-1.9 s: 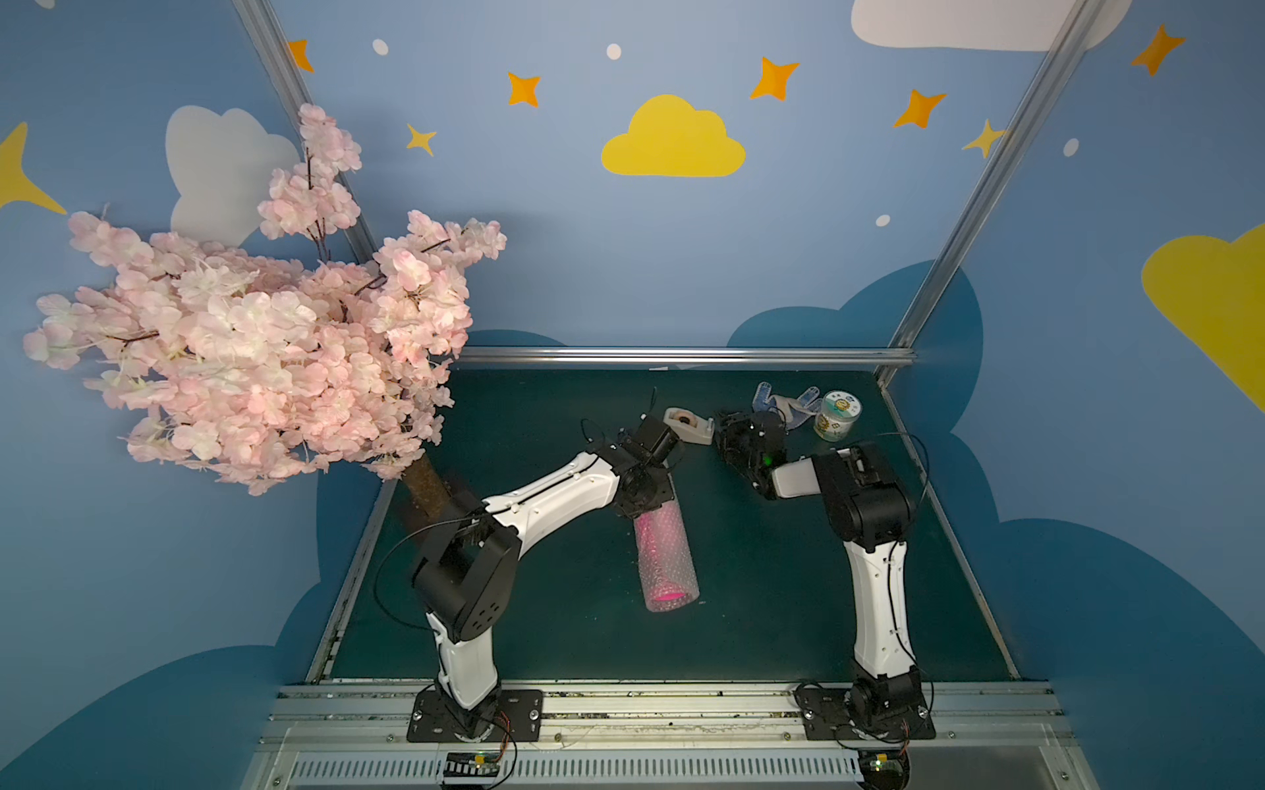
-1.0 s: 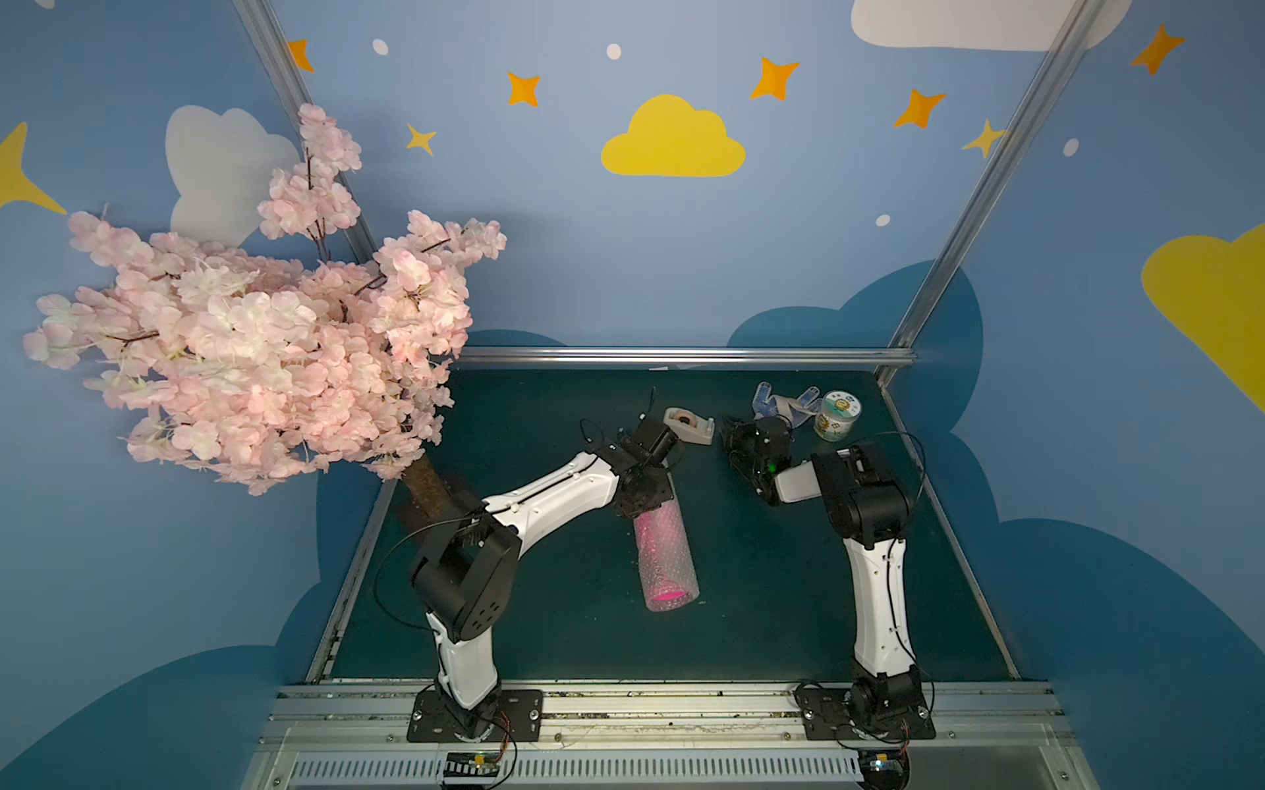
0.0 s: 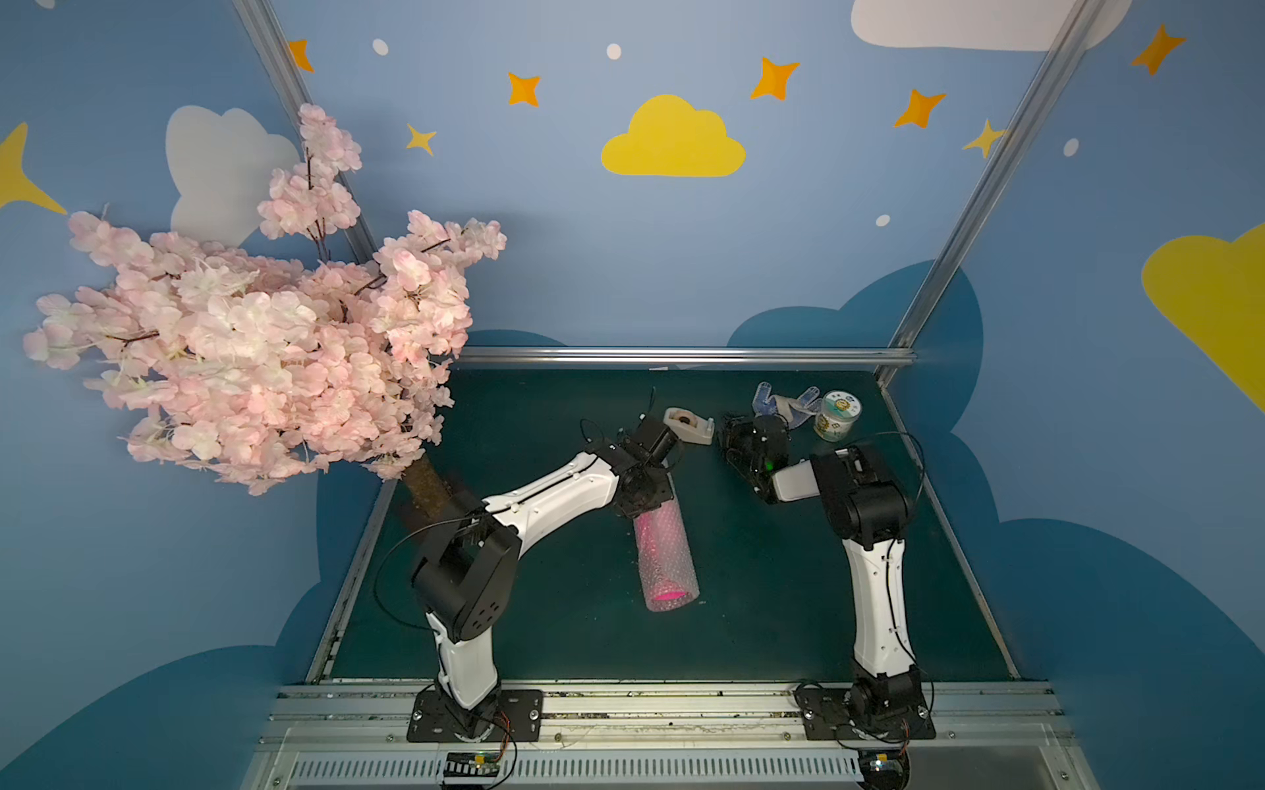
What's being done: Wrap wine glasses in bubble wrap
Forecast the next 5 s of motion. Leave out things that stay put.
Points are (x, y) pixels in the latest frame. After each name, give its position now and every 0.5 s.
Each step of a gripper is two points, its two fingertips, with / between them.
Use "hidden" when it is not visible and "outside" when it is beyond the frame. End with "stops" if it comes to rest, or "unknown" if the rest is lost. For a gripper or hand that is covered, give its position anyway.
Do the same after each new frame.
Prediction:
robot's right gripper: (722, 413)/(720, 427) (720, 414)/(719, 425) (721, 419)/(720, 426) (721, 420)/(721, 425) (722, 422)/(721, 424) (722, 424)/(722, 424) (724, 428)/(724, 428) (727, 431)/(727, 431) (729, 433)/(729, 433) (739, 439)/(739, 439) (737, 455)/(737, 455)

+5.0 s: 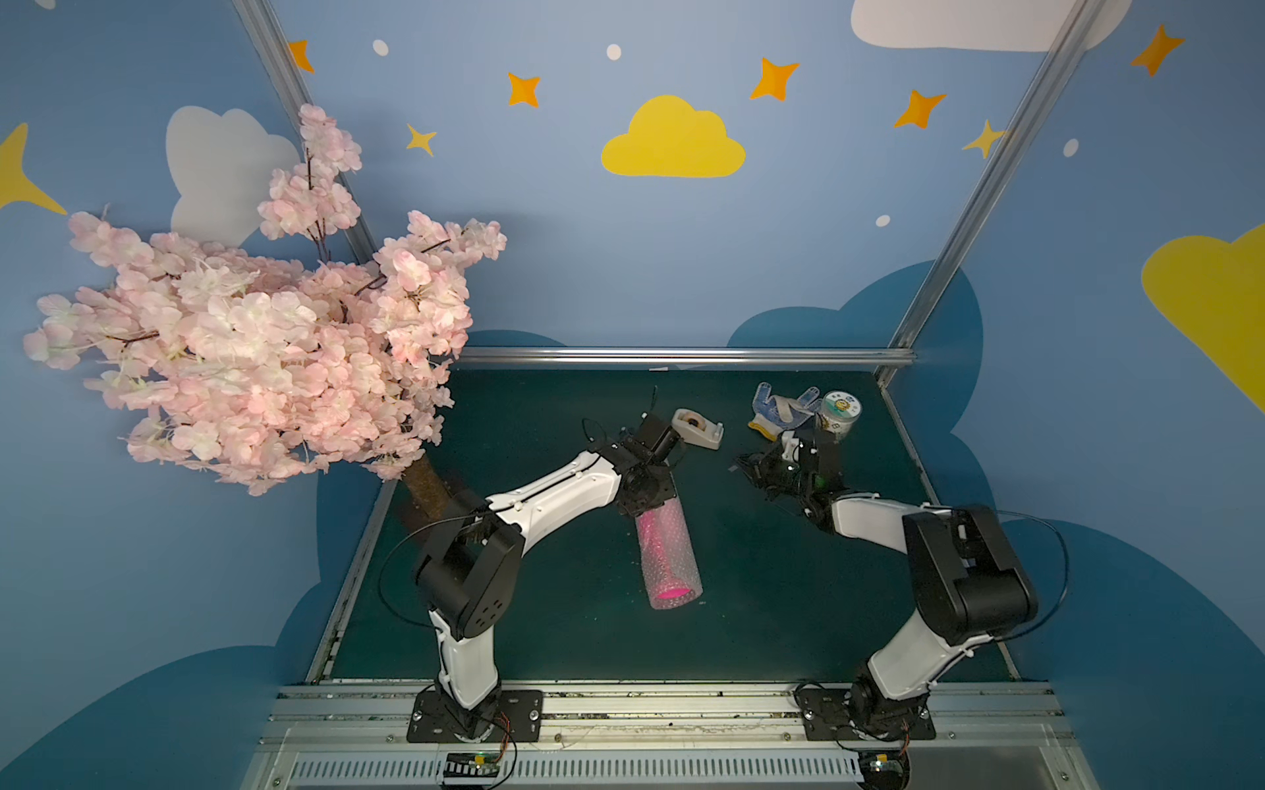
robot's right gripper: (734, 458)/(734, 458) (698, 498)/(698, 498) (678, 515)/(678, 515) (675, 499)/(675, 499) (668, 498)/(668, 498) (678, 514)/(678, 514) (678, 514)/(678, 514) (673, 513)/(673, 513) stops

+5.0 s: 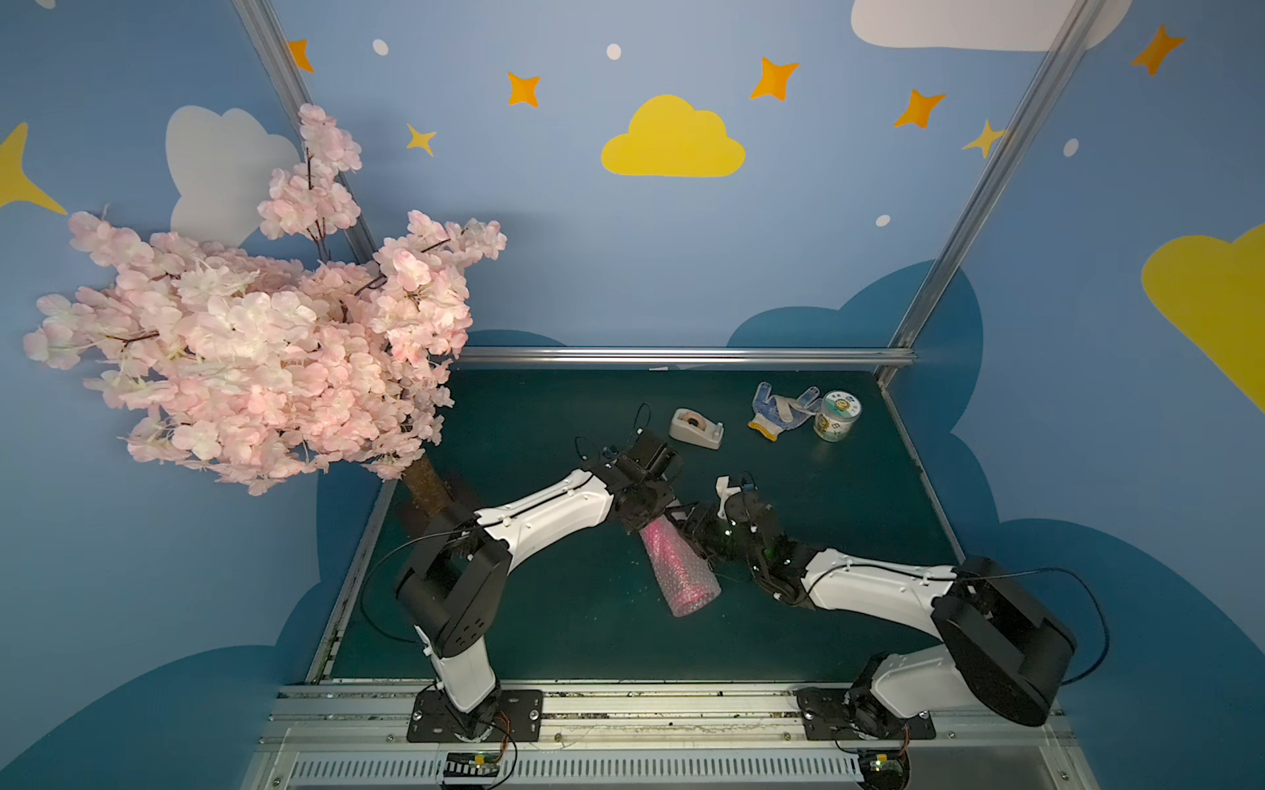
robot's right gripper: (666, 511)/(674, 523) (674, 499)/(683, 511) (677, 510)/(677, 510) (666, 516)/(666, 516) (659, 524)/(659, 524) (656, 527)/(656, 527) (661, 518)/(661, 518) (652, 534)/(652, 534) (653, 535)/(653, 535) (655, 535)/(655, 535) (668, 525)/(668, 525)

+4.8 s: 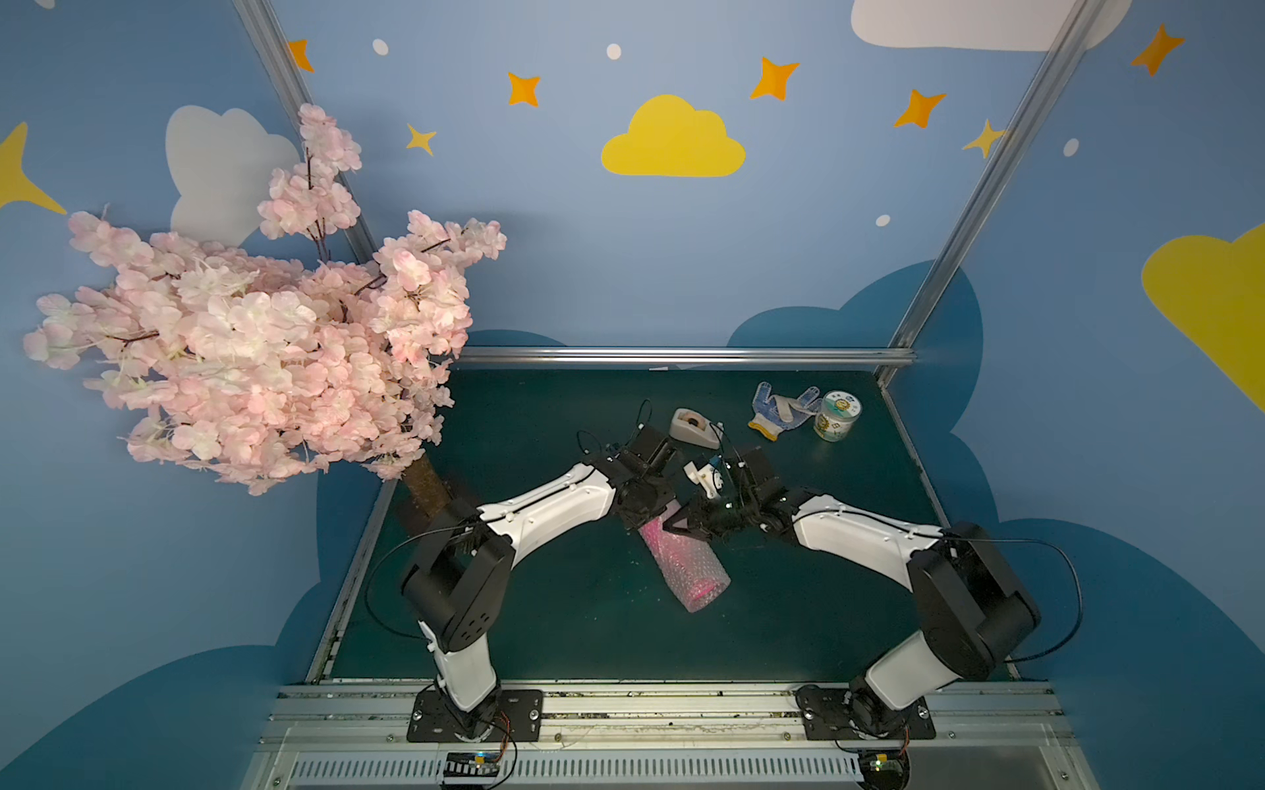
robot's left gripper: (658, 508)/(658, 508) (659, 508)/(659, 508) (660, 507)/(660, 507) (659, 507)/(659, 507) (658, 507)/(659, 506) (636, 512)/(662, 496) (573, 545)/(605, 519) (616, 547)/(644, 524) (618, 540)/(645, 518) (598, 529)/(626, 505) (562, 553)/(591, 528)
robot's right gripper: (665, 527)/(665, 527) (665, 534)/(665, 534) (663, 531)/(663, 531) (660, 543)/(660, 543) (668, 535)/(668, 535) (676, 505)/(696, 514) (673, 514)/(700, 518) (664, 536)/(691, 534) (654, 534)/(683, 536) (650, 518)/(678, 523) (642, 525)/(671, 527)

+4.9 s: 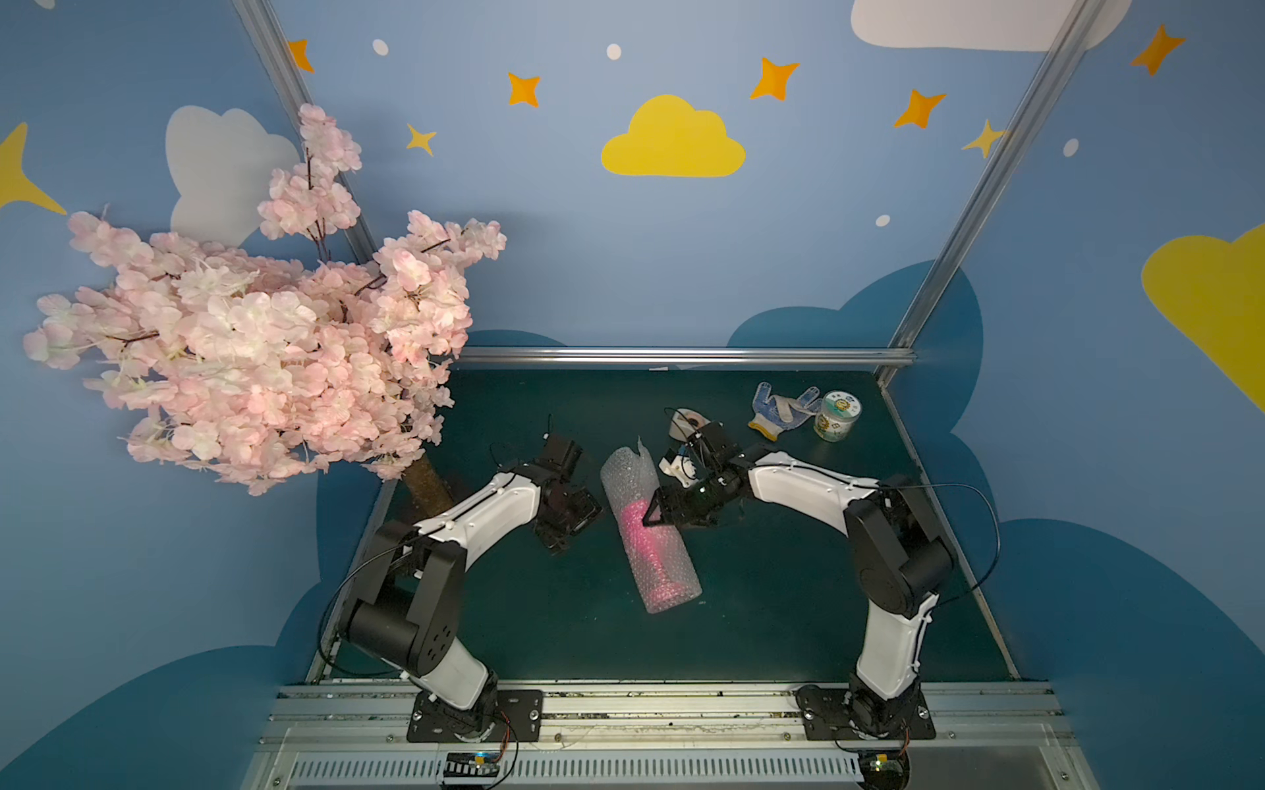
pink wine glass in bubble wrap: (648, 527) (644, 529) (642, 531) (639, 533) (636, 535) (632, 537) (632, 537) (632, 537) (633, 537) (639, 539) (643, 502)
robot's left gripper: (571, 545)/(600, 520) (554, 557)/(583, 531) (554, 558)/(583, 531) (557, 561)/(586, 536) (560, 559)/(588, 534) (560, 550)/(586, 525) (566, 481)/(587, 467) (579, 455)/(598, 452) (593, 468)/(609, 465) (603, 472)/(608, 471) (625, 445)/(625, 445)
robot's right gripper: (644, 523)/(673, 526) (636, 525)/(665, 526) (626, 519)/(656, 515) (619, 536)/(651, 521) (613, 543)/(646, 524) (619, 536)/(645, 523) (634, 506)/(661, 495) (656, 515)/(683, 509) (661, 528)/(686, 524) (664, 563)/(688, 560) (671, 560)/(697, 554)

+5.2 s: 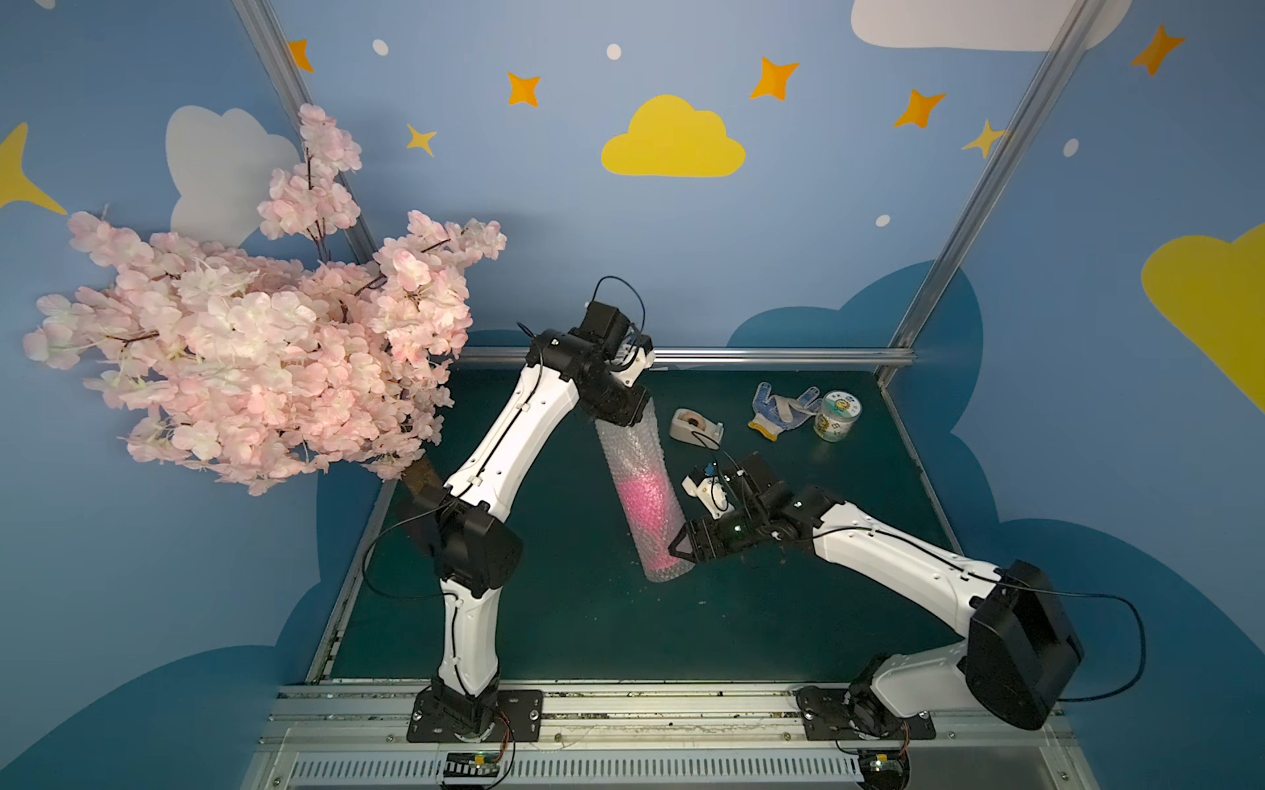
pink wine glass in bubble wrap: (644, 488) (645, 465) (627, 466) (624, 462) (613, 456) stops
robot's left gripper: (640, 418)/(640, 418) (653, 454)/(654, 454) (614, 438)/(621, 442) (598, 431)/(619, 441) (577, 405)/(614, 413) (525, 459)/(562, 445) (574, 453)/(603, 436) (591, 458)/(620, 444) (587, 456)/(607, 449) stops
robot's right gripper: (671, 551)/(696, 544) (663, 523)/(687, 515) (665, 516)/(689, 508) (658, 447)/(679, 446) (640, 438)/(663, 438) (639, 441)/(661, 441) (623, 449)/(645, 447) (621, 459)/(640, 457) (619, 451)/(641, 451) (633, 404)/(655, 406) (607, 435)/(626, 435)

